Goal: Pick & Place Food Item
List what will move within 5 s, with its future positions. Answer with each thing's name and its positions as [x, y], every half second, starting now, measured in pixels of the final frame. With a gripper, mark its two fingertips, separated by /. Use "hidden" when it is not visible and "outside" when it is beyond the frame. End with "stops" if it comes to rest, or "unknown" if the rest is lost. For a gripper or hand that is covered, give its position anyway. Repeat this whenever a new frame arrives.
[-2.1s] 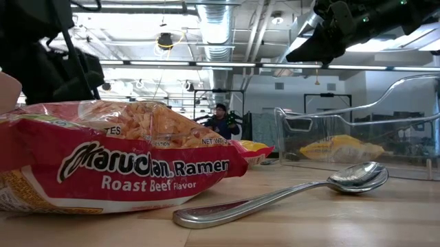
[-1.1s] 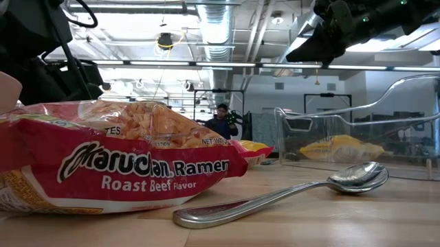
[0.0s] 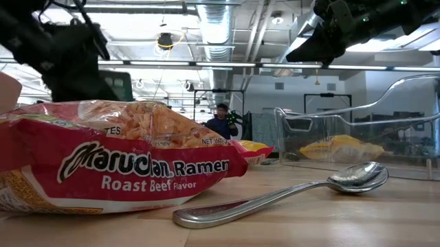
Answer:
green rectangular tin: [113, 96] [141, 47] [166, 17] [205, 24] [235, 39] [249, 49] [246, 55] [245, 56] [246, 55] [247, 58] [246, 61]
robot's left gripper: [117, 111]/[121, 105] [151, 49]/[151, 40] [172, 27]/[173, 18] [212, 38]/[214, 29] [247, 53]/[248, 44] [249, 70]/[251, 62] [248, 71]/[250, 62] [248, 70]/[250, 62] [249, 69]/[251, 60] [249, 71]/[252, 62] [246, 77]/[248, 70]
robot's right gripper: [286, 59]/[286, 59] [286, 59]/[286, 59] [286, 59]/[286, 59] [287, 57]/[287, 57] [292, 55]/[292, 55] [286, 40]/[286, 40] [276, 48]/[274, 54] [272, 27]/[267, 43] [263, 26]/[257, 43] [248, 29]/[244, 45] [231, 45]/[229, 60]

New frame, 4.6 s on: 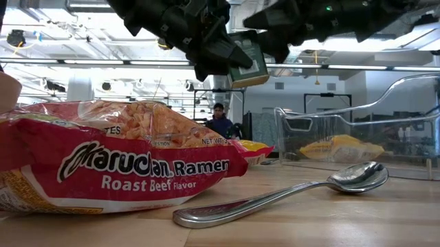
green rectangular tin: [247, 59] [245, 61] [244, 62] [245, 61] [246, 60] [246, 60] [246, 60] [246, 61] [253, 65] [283, 43] [309, 18]
robot's left gripper: [249, 73]/[251, 66] [246, 76]/[249, 69] [246, 77]/[248, 69] [247, 76]/[249, 68] [247, 75]/[250, 68] [247, 76]/[249, 68] [247, 76]/[249, 68] [247, 77]/[250, 67] [236, 83]/[239, 68] [234, 81]/[238, 68] [245, 68]/[250, 56]
robot's right gripper: [242, 27]/[239, 44] [234, 43]/[231, 58] [237, 39]/[235, 55] [237, 43]/[235, 53] [238, 45]/[236, 56] [238, 44]/[236, 56] [237, 46]/[236, 55] [237, 46]/[236, 54] [242, 58]/[241, 65] [274, 37]/[270, 45] outside

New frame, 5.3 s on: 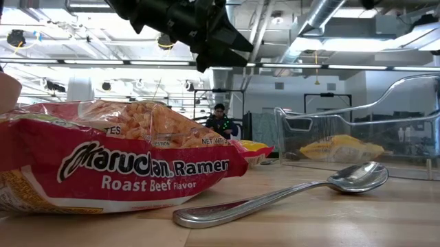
robot's left gripper: [248, 62]/[253, 49] [250, 58]/[255, 45] [249, 58]/[255, 45] [249, 58]/[254, 46] [251, 56]/[256, 43] [253, 51]/[258, 38] stops

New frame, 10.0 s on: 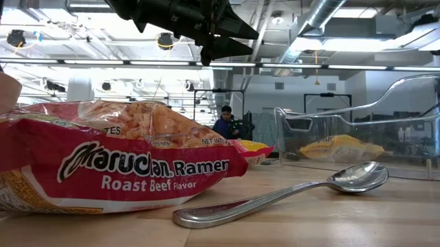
robot's left gripper: [253, 50]/[258, 37] [253, 50]/[258, 37] [253, 50]/[258, 37] [256, 41]/[261, 28] [259, 28]/[264, 13] [233, 37]/[239, 26] [179, 45]/[183, 39] [145, 69]/[149, 66] [118, 101]/[120, 98] [113, 126]/[115, 124] [120, 128]/[130, 125]
robot's right gripper: outside outside/[329, 6] [318, 22]/[315, 35] [326, 57]/[328, 61] [323, 69]/[324, 69] [320, 70]/[320, 70] [318, 66]/[318, 66] stops

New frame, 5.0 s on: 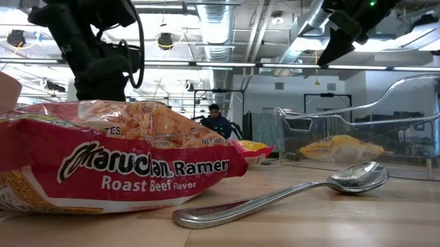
robot's left gripper: [120, 128]/[130, 125] [132, 123]/[139, 120] [133, 130]/[141, 129] [141, 132]/[151, 129] [141, 131]/[152, 128] [143, 129]/[154, 125] [142, 129]/[155, 125] [143, 130]/[154, 125] [147, 140]/[160, 138] [150, 149]/[165, 149] [152, 148]/[165, 148]

